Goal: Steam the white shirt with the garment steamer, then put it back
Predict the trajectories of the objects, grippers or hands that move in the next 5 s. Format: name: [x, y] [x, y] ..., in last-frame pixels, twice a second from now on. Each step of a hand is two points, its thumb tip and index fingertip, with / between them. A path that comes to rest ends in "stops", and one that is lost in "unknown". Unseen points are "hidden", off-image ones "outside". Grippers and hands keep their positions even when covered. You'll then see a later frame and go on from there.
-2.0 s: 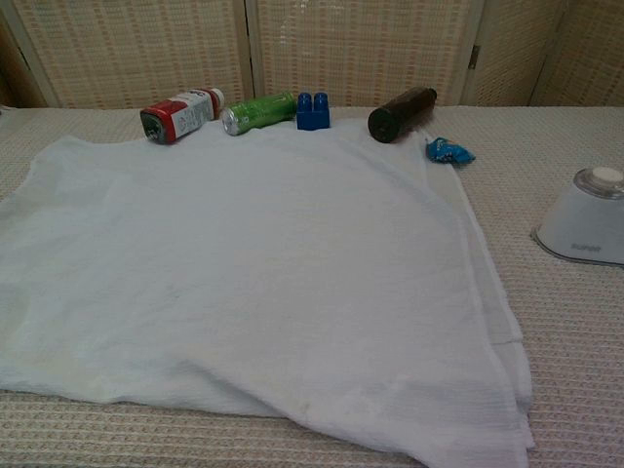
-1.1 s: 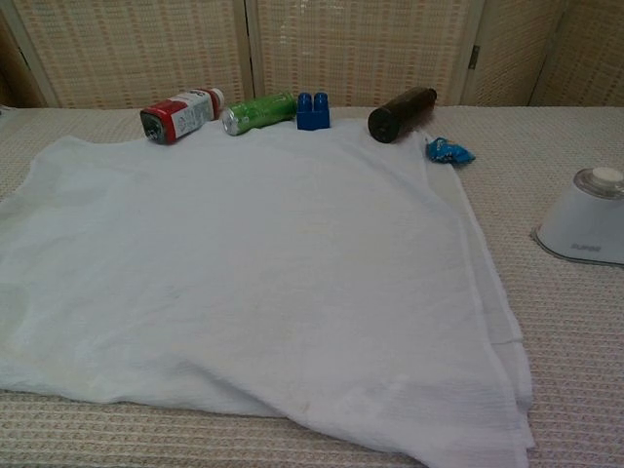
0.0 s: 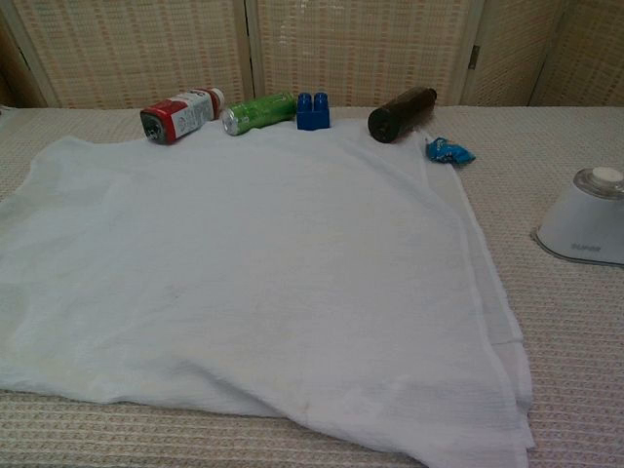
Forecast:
white handheld garment steamer: [603, 219] [602, 217] [602, 217] [596, 210] [552, 174] [467, 143] [390, 163] [367, 193] [371, 211] [438, 200] [424, 175]
left robot hand: outside outside outside outside [5, 225]/[74, 109] [111, 227]/[167, 166] [197, 259]/[236, 240] [195, 293]/[235, 259] [194, 311]/[235, 269] [191, 314]/[232, 272] [191, 309]/[234, 264]
right robot hand: outside outside outside outside [560, 164]/[553, 119] [491, 152]/[485, 109] [408, 169]/[401, 127] [382, 198]/[373, 158] [386, 214]/[375, 176] [452, 204]/[442, 165] [440, 181]/[433, 142]

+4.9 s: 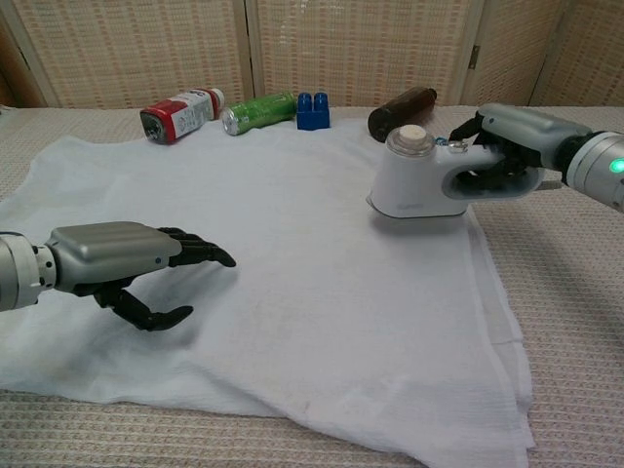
white handheld garment steamer: [444, 174] [348, 182] [373, 184] [434, 175] [414, 159] [361, 216] [393, 256] [436, 244] [368, 258] [392, 303] [452, 314]
left robot hand: [191, 309]/[234, 264] [189, 309]/[232, 265] [190, 314]/[234, 269] [188, 315]/[231, 270] [191, 309]/[235, 263] [189, 311]/[232, 266] [195, 321]/[239, 274] [198, 321]/[242, 274] [189, 317]/[232, 271] [192, 325]/[235, 278] [197, 317]/[239, 270]
right robot hand: [459, 179]/[451, 139] [366, 188]/[358, 150] [387, 190]/[381, 153] [449, 182]/[444, 145] [432, 167]/[426, 127] [381, 220]/[368, 182] [418, 257]/[399, 217] [471, 246]/[449, 202] [403, 254]/[378, 214] [432, 296]/[402, 256] [498, 306]/[463, 265]

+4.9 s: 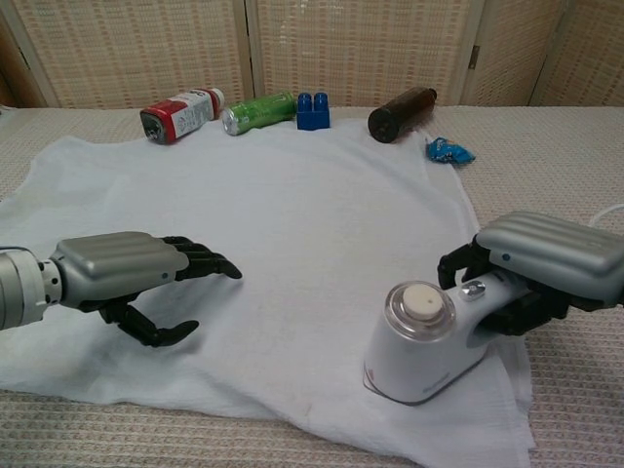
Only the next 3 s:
white handheld garment steamer: [437, 335] [512, 227] [582, 202] [589, 216] stops
left robot hand: [197, 324]/[240, 277] [199, 290]/[237, 240] [166, 243]/[192, 179] [145, 237]/[167, 166] [111, 215]/[129, 151] [0, 185]/[10, 127] outside
right robot hand: [485, 325]/[447, 285] [552, 232]/[529, 184] [612, 214]/[605, 168] [618, 243]/[599, 167] outside outside outside

